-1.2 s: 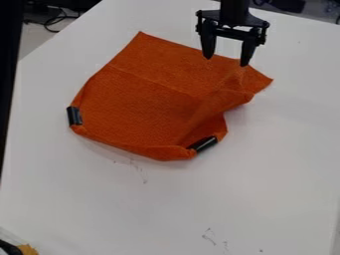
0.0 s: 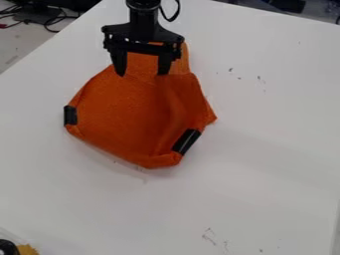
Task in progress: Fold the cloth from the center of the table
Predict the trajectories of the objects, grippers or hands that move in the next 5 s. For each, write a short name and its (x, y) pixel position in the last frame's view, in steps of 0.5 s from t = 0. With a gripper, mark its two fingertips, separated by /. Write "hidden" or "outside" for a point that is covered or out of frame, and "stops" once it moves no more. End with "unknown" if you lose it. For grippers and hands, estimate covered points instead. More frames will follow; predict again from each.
orange cloth: (142, 105) (143, 105) (143, 105) (143, 105) (143, 105) (143, 105) (143, 105) (143, 105) (143, 104) (149, 92) (166, 78)
black robot gripper: (121, 76)/(162, 75) (121, 67)/(160, 68) (134, 53)/(172, 56) (123, 64)/(162, 65) (84, 88)/(126, 87) (68, 102)/(107, 98) (56, 116)/(93, 111) (62, 127)/(92, 123) (71, 118)/(84, 117) (100, 74)/(110, 73) (155, 39)/(164, 38)

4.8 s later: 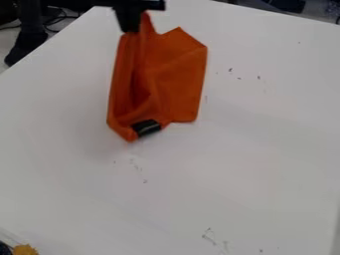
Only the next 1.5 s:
orange cloth: (154, 80) (183, 76) (181, 83) (180, 84)
black robot gripper: (126, 32)/(135, 32) (198, 49)/(207, 48) (198, 84)/(208, 83) (198, 80)/(216, 83)

